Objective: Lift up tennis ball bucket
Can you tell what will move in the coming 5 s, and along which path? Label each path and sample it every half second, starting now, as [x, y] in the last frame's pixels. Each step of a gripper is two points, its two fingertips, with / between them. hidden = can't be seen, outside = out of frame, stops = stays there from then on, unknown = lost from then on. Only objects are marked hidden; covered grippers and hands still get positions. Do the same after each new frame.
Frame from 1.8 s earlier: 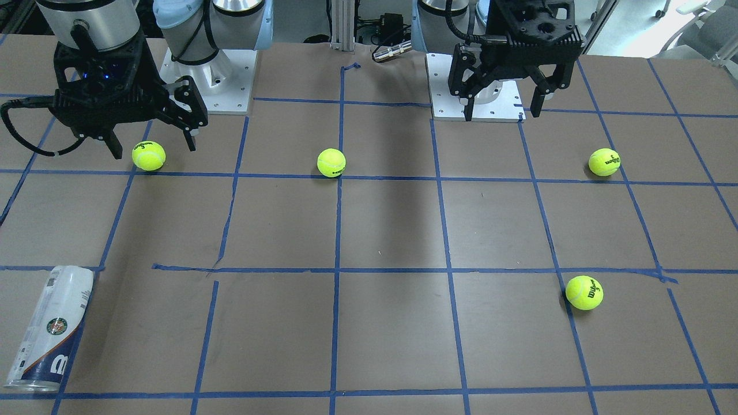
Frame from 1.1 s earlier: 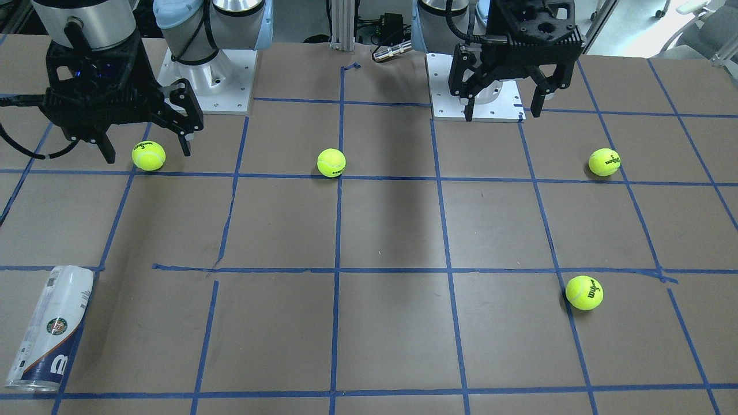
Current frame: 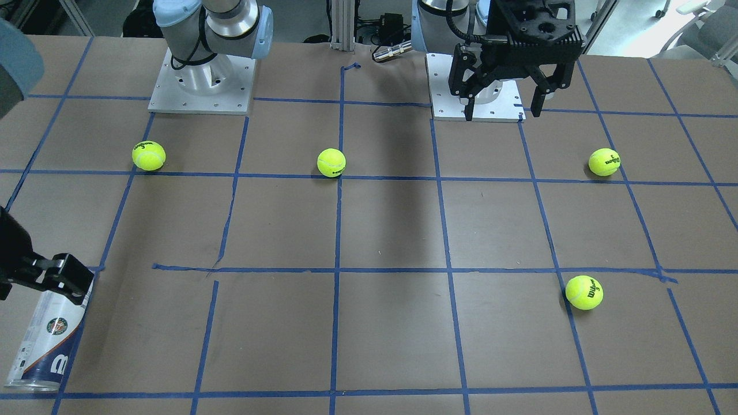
clear tennis ball can with white and blue label: [52, 327] [52, 327] [52, 327] [51, 327] [45, 327] [40, 327] [44, 324] [90, 305] [136, 286] [196, 277] [256, 269]
robot's right gripper: [79, 297]/[10, 292] [47, 352]/outside [48, 379]/outside [61, 382]/[4, 386] [70, 375]/[17, 379] [56, 377]/[15, 380] [49, 377]/[8, 380] [100, 355]/[57, 371] [177, 315]/[138, 341] [262, 292]/[236, 323] [317, 272]/[305, 302]

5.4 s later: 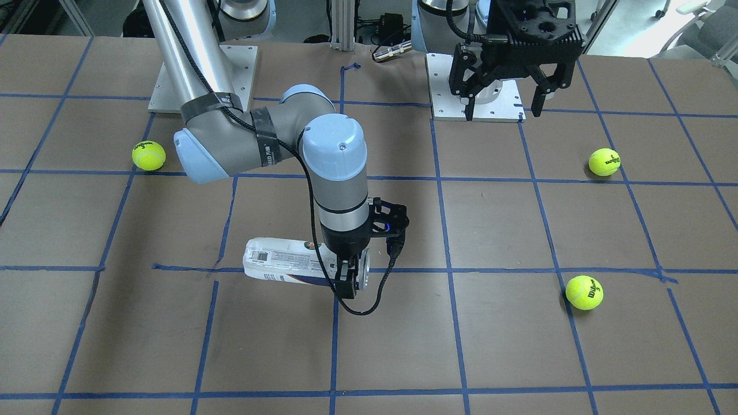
clear tennis ball can with white and blue label: [306, 263] [326, 265] [347, 268] [364, 270] stops
robot's left gripper: [532, 115]/[471, 119] [532, 115]/[471, 119] [532, 115]/[471, 119] [531, 115]/[471, 119] [532, 115]/[471, 119] [528, 147]/[471, 145] [509, 212]/[460, 205] [463, 255]/[425, 244] [442, 271]/[411, 258] [423, 264]/[397, 253] [411, 262]/[393, 255]
robot's right gripper: [354, 263]/[349, 292] [385, 258]/[385, 284] [396, 258]/[400, 283] [403, 250]/[407, 284] [394, 254]/[396, 292] [350, 255]/[341, 297] [258, 251]/[224, 297] [207, 205]/[150, 237] [202, 152]/[138, 168] [199, 101]/[133, 105] [202, 103]/[137, 107]

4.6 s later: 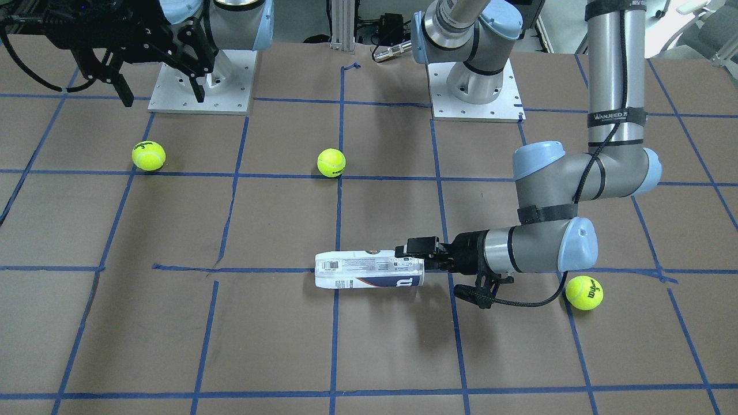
clear tennis ball can with white and blue label: [369, 270] [365, 270] [366, 270] [380, 271] [386, 276] [388, 283] [391, 290] [387, 290] [388, 296] [391, 302] [396, 305]
robot's left gripper: [421, 263]/[396, 253] [407, 261]/[394, 256] [398, 257]/[394, 257] [391, 246]/[389, 247] [416, 261]/[413, 261] [415, 278]/[411, 278] [385, 266]/[382, 266] [368, 260]/[365, 260] [371, 272]/[367, 272] [379, 277]/[357, 277] [394, 273]/[339, 274]
robot's right gripper: [200, 100]/[134, 104] [200, 103]/[136, 106] [189, 110]/[123, 109] [183, 141]/[115, 140] [177, 152]/[106, 151] [181, 152]/[111, 153] stops

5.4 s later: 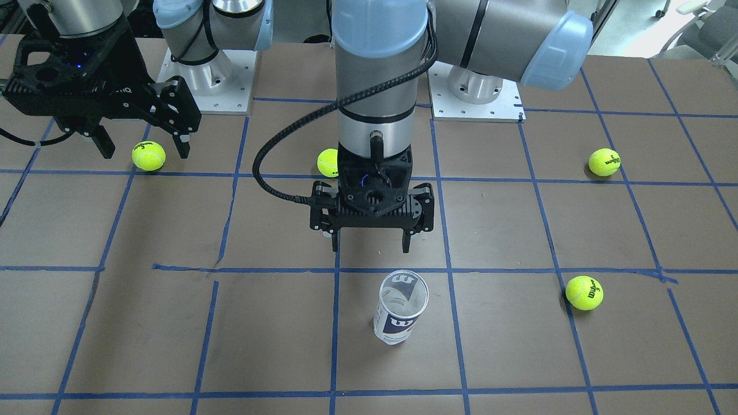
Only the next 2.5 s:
robot's left gripper: [403, 249]/[340, 249] [422, 179]/[360, 177] [455, 140]/[398, 137] [519, 144]/[458, 140] [531, 142]/[471, 137] [530, 141]/[470, 136]

